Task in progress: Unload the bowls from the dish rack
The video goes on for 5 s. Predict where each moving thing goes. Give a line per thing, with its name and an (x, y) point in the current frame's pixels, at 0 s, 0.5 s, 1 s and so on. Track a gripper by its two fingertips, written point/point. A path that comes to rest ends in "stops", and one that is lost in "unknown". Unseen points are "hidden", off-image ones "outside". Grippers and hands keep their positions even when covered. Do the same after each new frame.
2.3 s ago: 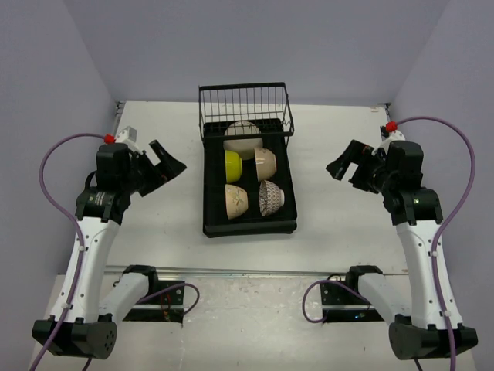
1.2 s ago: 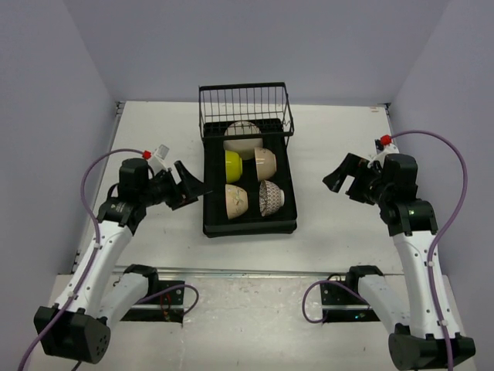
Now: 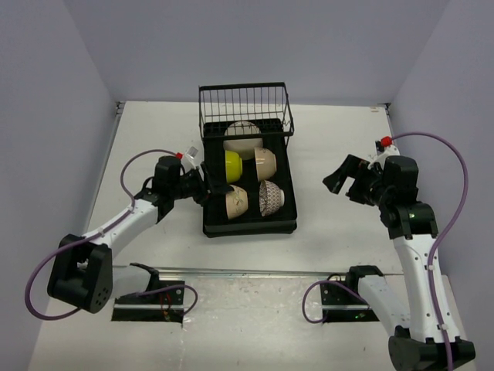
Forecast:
beige floral bowl: (236, 201) (236, 201) (237, 200) (238, 200) (237, 200) (235, 188) (225, 180) (190, 174) (137, 169) (112, 167) (115, 170)
robot's left gripper: (225, 196)/(233, 189) (232, 197)/(237, 193) (241, 195)/(241, 195) (240, 195)/(240, 195) (240, 193)/(240, 193) (236, 185)/(236, 185) (233, 175)/(233, 175) (200, 170)/(200, 170) (147, 152)/(147, 152) (125, 171)/(125, 171) (128, 168)/(128, 168)
robot's right gripper: (325, 180)/(349, 188) (325, 180)/(349, 188) (325, 180)/(349, 188) (325, 180)/(349, 188) (325, 180)/(349, 188) (324, 180)/(348, 188) (323, 181)/(347, 188) (321, 181)/(345, 189) (319, 182)/(342, 189) (316, 176)/(339, 181) (316, 175)/(340, 181)

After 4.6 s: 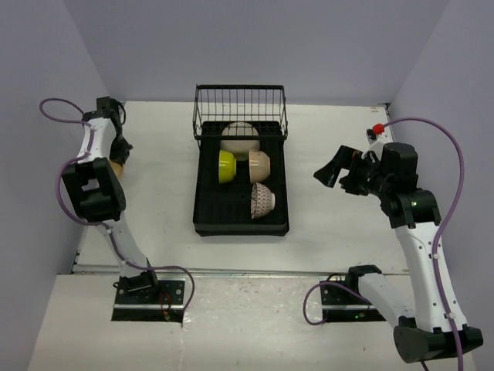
robot's left gripper: (122, 164)/(122, 164) (128, 167)/(128, 167) (125, 170)/(138, 163) (167, 164)/(180, 154) (206, 186)/(212, 181) (240, 196)/(246, 194) (248, 195)/(254, 194) (259, 204)/(265, 202) (269, 200)/(272, 199) (271, 199)/(271, 199) (268, 198)/(268, 198)

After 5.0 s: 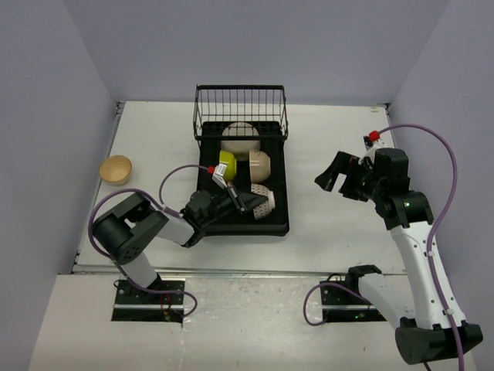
brown and white patterned bowl: (262, 201) (264, 201) (265, 203) (267, 201) (259, 192) (230, 183) (188, 178) (128, 173) (113, 162) stops
robot's left gripper: (268, 199)/(268, 199) (268, 196)/(268, 196) (268, 199)/(268, 199) (270, 197)/(270, 197) (266, 190)/(266, 190) (237, 182)/(237, 182) (198, 170)/(198, 170) (143, 163)/(143, 162) (125, 157)/(125, 157) stops
robot's right gripper: (317, 179)/(341, 186) (317, 182)/(341, 188) (316, 182)/(340, 188) (315, 182)/(339, 189) (315, 182)/(339, 189) (315, 182)/(339, 188) (315, 181)/(339, 188) (313, 174)/(336, 181) (312, 164)/(335, 171) (312, 160)/(336, 167) (312, 159)/(336, 166)

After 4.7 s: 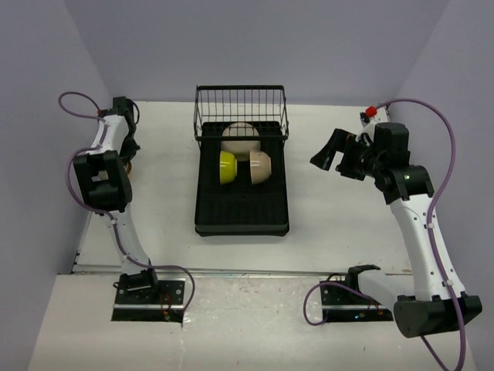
robot's left gripper: (125, 163)/(125, 163) (125, 160)/(125, 160) (124, 165)/(127, 164) (120, 163)/(130, 159) (123, 156)/(133, 152) (146, 144)/(157, 136) (182, 173)/(188, 171) (202, 175)/(207, 175) (210, 173)/(214, 173) (212, 164)/(217, 164) (222, 165)/(227, 164)

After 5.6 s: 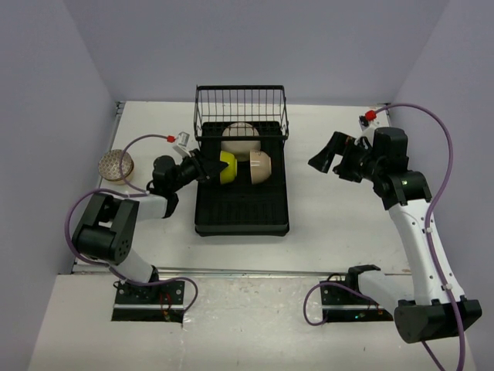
lime green bowl: (228, 167) (228, 167) (230, 167) (227, 168) (225, 169) (224, 169) (224, 170) (224, 170) (219, 167) (212, 163) (188, 171)
robot's left gripper: (224, 164)/(227, 164) (226, 161)/(227, 161) (229, 162)/(230, 162) (227, 165)/(227, 165) (221, 165)/(221, 165) (220, 164)/(220, 164) (219, 163)/(219, 163) (219, 163)/(219, 163) (218, 162)/(218, 162) (210, 159)/(210, 159) (193, 167)/(193, 167)

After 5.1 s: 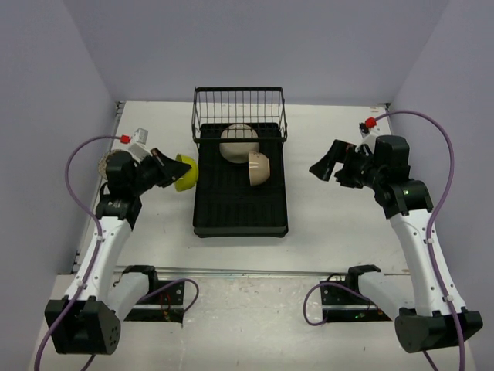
lime green bowl: (185, 172) (131, 178) (116, 201) (110, 209) stops
robot's left gripper: (189, 165)/(189, 165) (144, 165)/(144, 165) (128, 201)/(128, 201) (123, 202)/(123, 202) (124, 199)/(124, 199) (122, 198)/(123, 198) (119, 195)/(127, 190) (140, 176)/(149, 167) (194, 186)/(198, 182) (217, 175)/(222, 172) (227, 177)/(231, 174)
robot's right gripper: (312, 168)/(335, 173) (310, 166)/(332, 172) (310, 154)/(333, 161) (310, 157)/(332, 164) (309, 158)/(332, 165) (310, 158)/(332, 165) (310, 158)/(333, 165) (309, 160)/(331, 168) (310, 166)/(320, 171) (309, 170)/(315, 172) (306, 170)/(312, 173)

